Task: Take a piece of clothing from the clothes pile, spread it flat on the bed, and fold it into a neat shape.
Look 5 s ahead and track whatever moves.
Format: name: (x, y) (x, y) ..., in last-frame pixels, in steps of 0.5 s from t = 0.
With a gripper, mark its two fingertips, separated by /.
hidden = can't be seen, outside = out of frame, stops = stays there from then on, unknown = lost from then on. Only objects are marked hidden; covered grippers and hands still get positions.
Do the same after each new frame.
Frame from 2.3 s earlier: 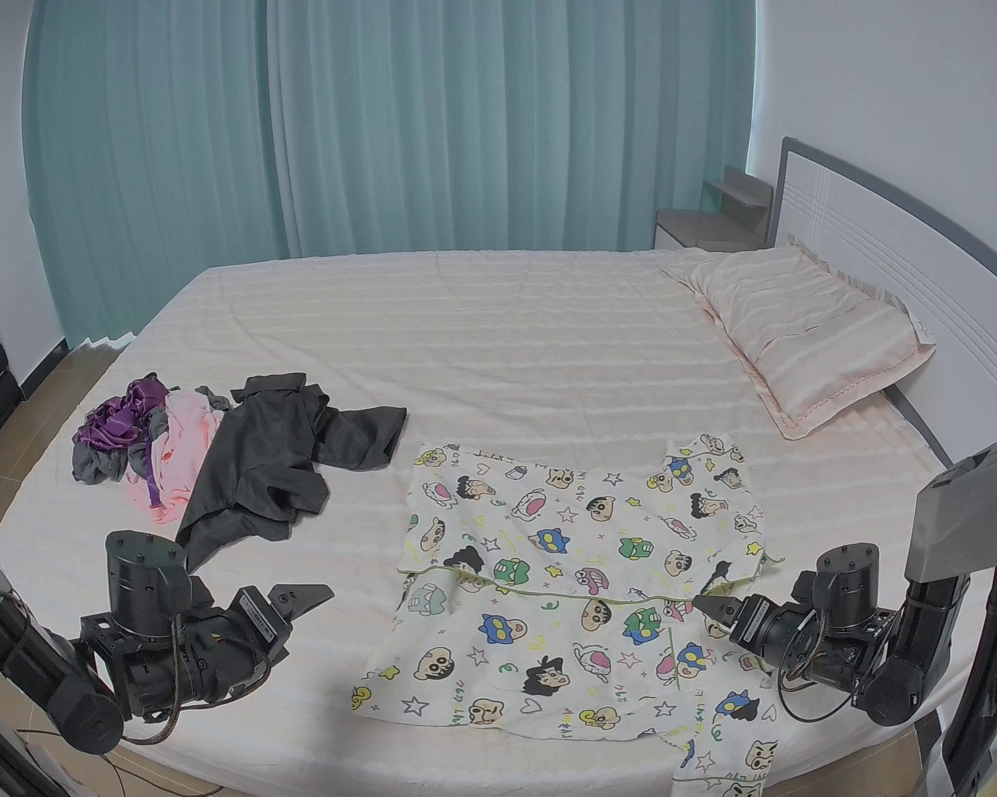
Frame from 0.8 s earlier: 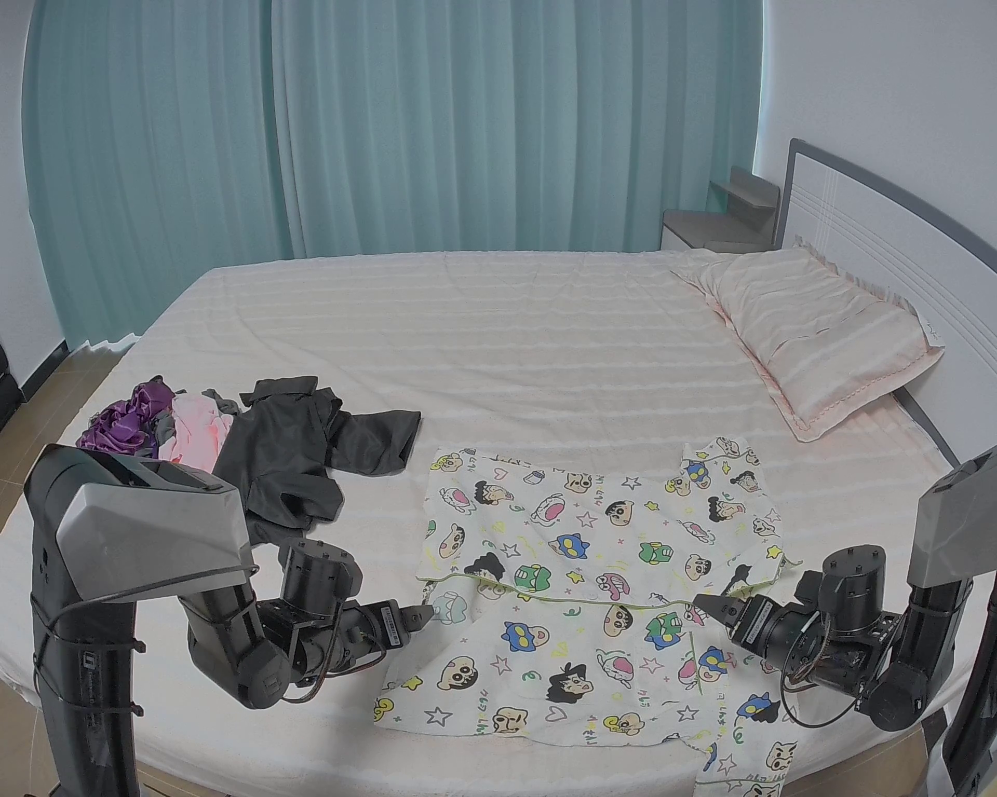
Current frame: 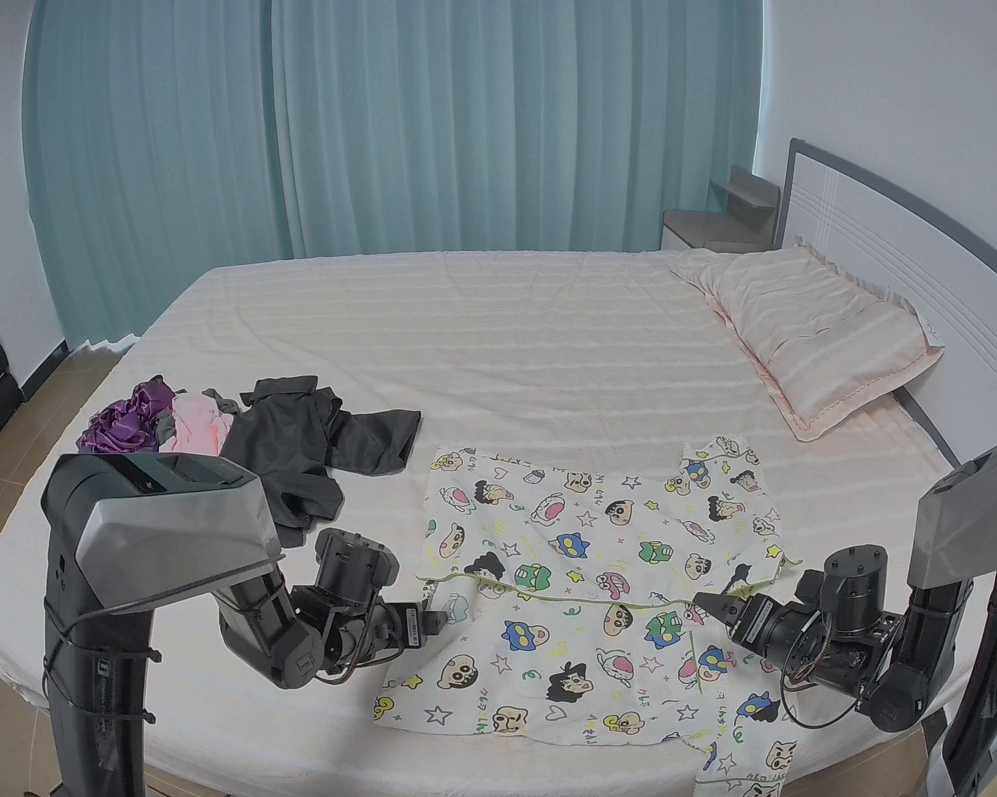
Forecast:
robot's left gripper: (368, 615)/(439, 616) (392, 612)/(454, 613) (423, 607)/(426, 607) (394, 605)/(458, 599) (412, 603)/(461, 598) (432, 601)/(435, 600) (405, 588)/(409, 587) (369, 602)/(436, 594) (392, 641)/(458, 614) (411, 670)/(470, 653) (444, 671)/(448, 670)

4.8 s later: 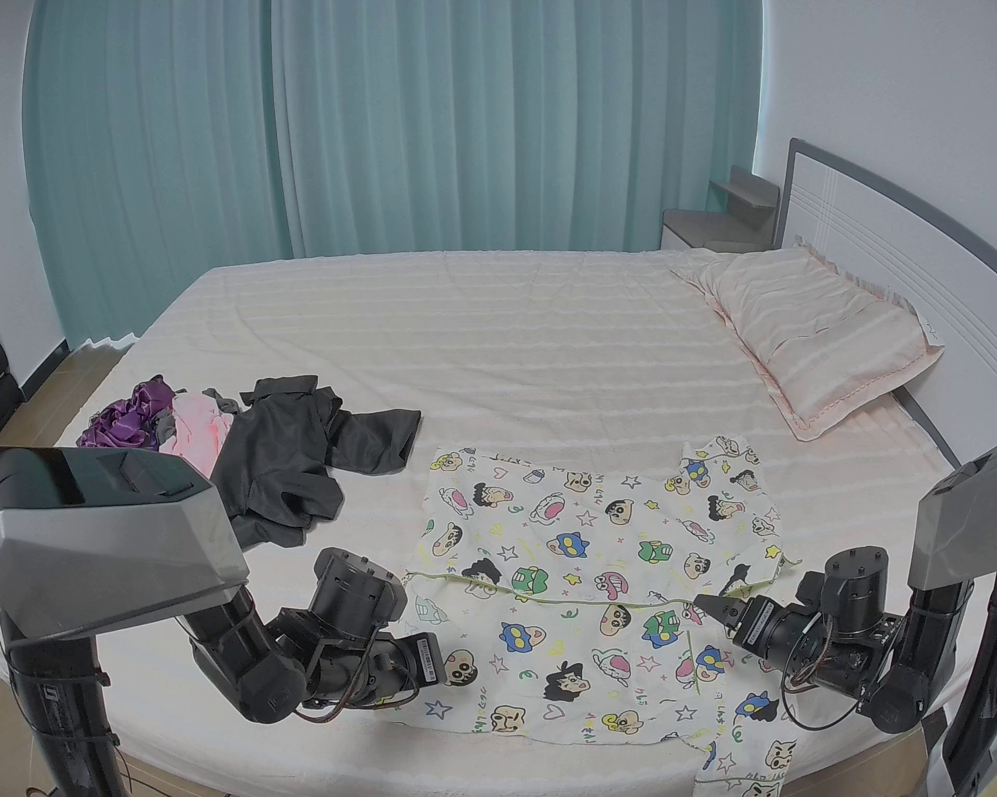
robot's left gripper: (435, 665)/(438, 664) (480, 685)/(484, 684) (514, 712)/(517, 712) (508, 703)/(512, 702) (437, 655)/(452, 651) (405, 666)/(478, 646) (437, 704)/(516, 688) (431, 729)/(512, 719) (441, 701)/(523, 686) (429, 691)/(509, 673) (406, 735)/(494, 741)

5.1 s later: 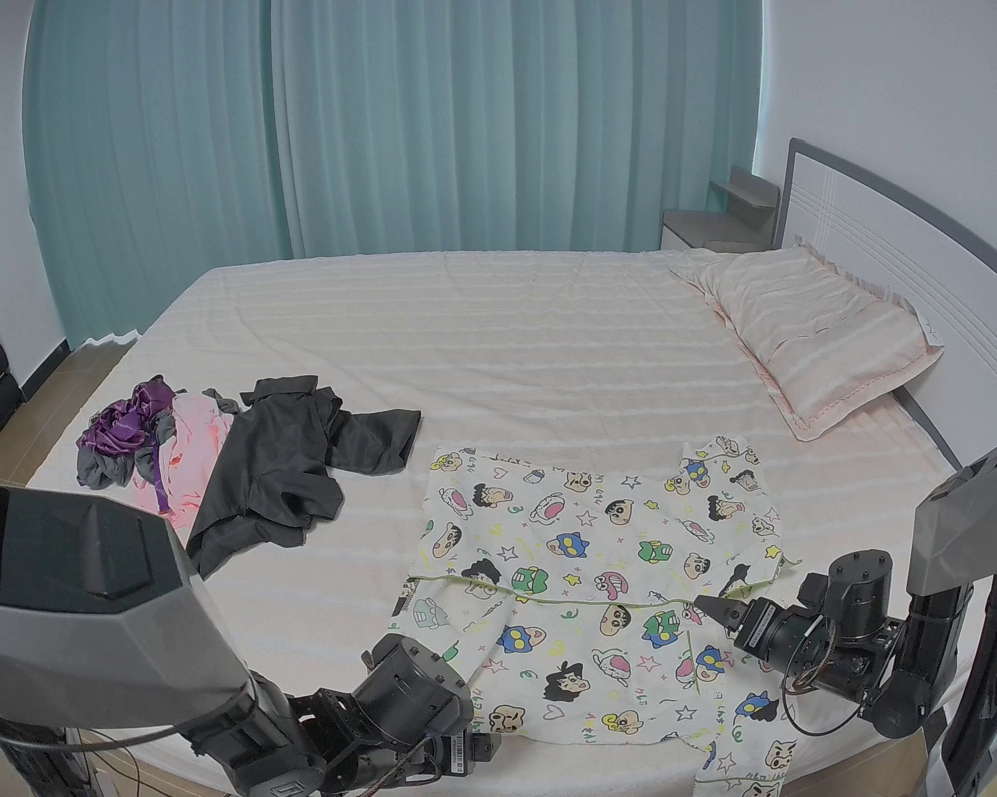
robot's left gripper: (405, 732)/(494, 738) (392, 732)/(484, 738) (394, 702)/(478, 681) (378, 668)/(452, 639) (394, 658)/(466, 629) (434, 655)/(445, 651) (438, 649)/(441, 648) (482, 673)/(486, 671) (508, 709)/(512, 709) (506, 706)/(521, 702) (418, 680)/(499, 645)

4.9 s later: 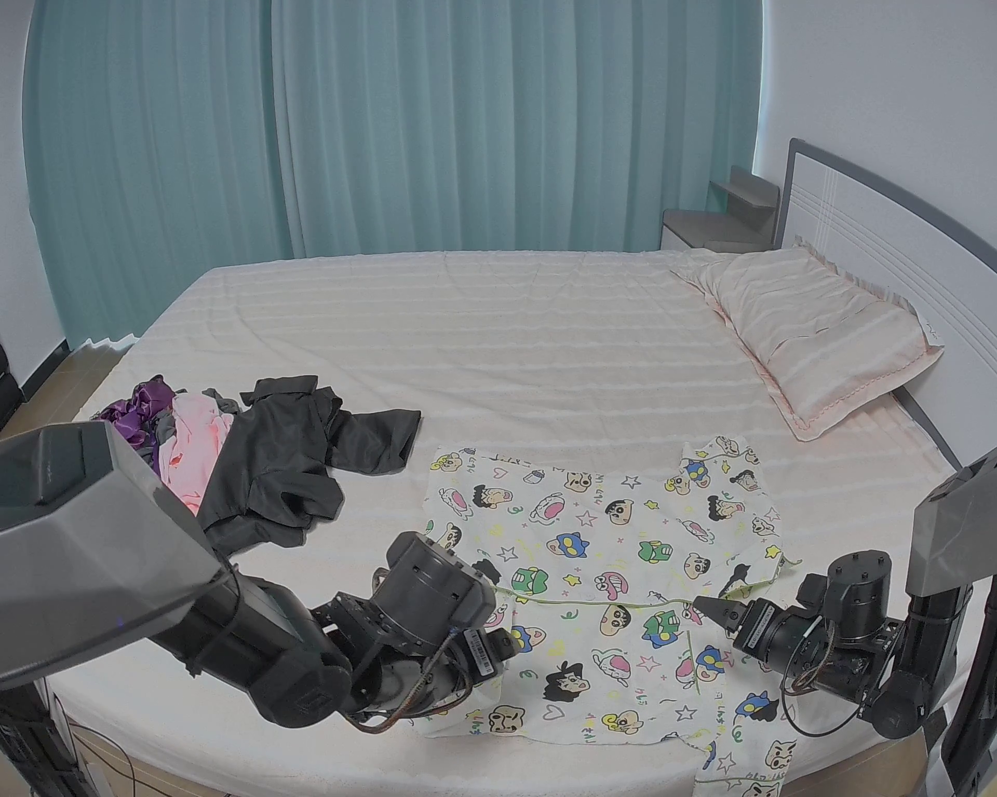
robot's left gripper: (432, 682)/(515, 648) (419, 676)/(497, 643) (469, 723)/(555, 703) (469, 748)/(558, 733) (464, 742)/(554, 727) (434, 713)/(525, 702) (424, 684)/(512, 667) (378, 650)/(465, 625) (368, 618)/(454, 586) (396, 638)/(477, 611) (410, 664)/(487, 643)
robot's right gripper: (698, 601)/(745, 629) (698, 601)/(745, 629) (698, 601)/(745, 629) (698, 602)/(745, 629) (698, 602)/(745, 629) (699, 601)/(745, 628) (706, 599)/(753, 627) (714, 580)/(763, 606) stops

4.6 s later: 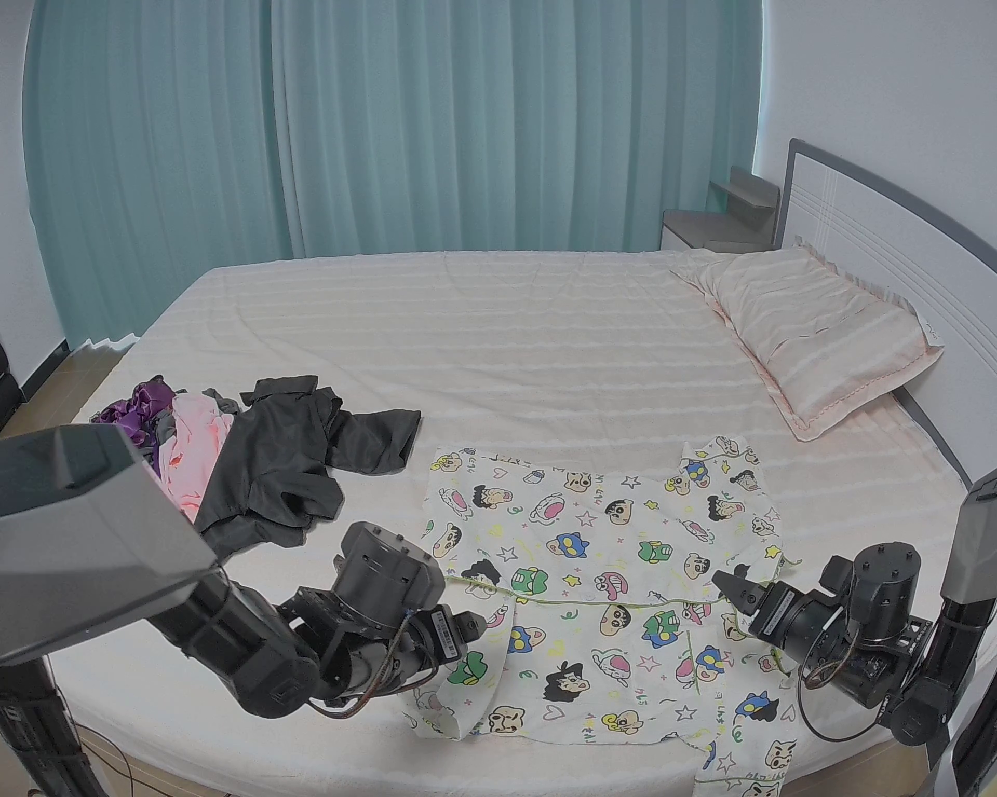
robot's left gripper: (399, 648)/(479, 623) (411, 664)/(489, 646) (412, 660)/(490, 657) (448, 659)/(465, 658) (453, 643)/(456, 643) (433, 650)/(491, 646) (438, 650)/(508, 646) (469, 649)/(472, 649) (453, 620)/(456, 620) (397, 595)/(468, 596) (397, 607)/(463, 600)

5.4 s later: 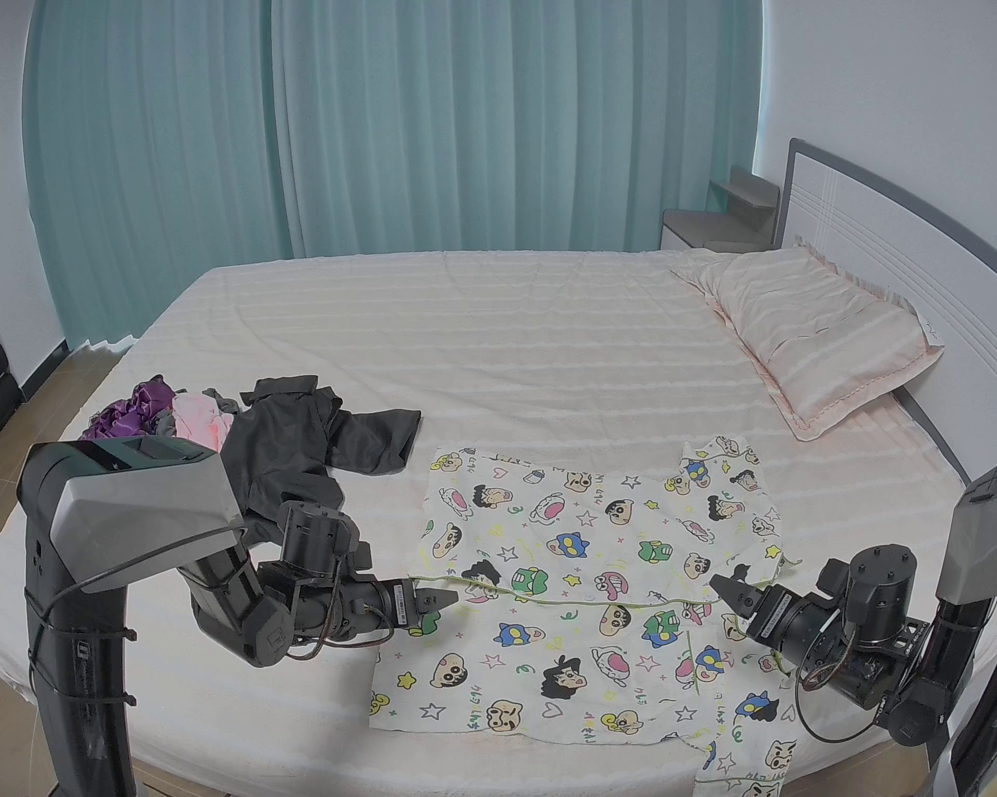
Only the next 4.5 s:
robot's left gripper: (392, 602)/(454, 596) (404, 614)/(445, 611) (419, 614)/(422, 614) (410, 578)/(413, 578) (399, 581)/(418, 579) (400, 604)/(458, 606) (406, 625)/(446, 630) (413, 612)/(416, 612) (407, 584)/(409, 584) (386, 579)/(435, 580)

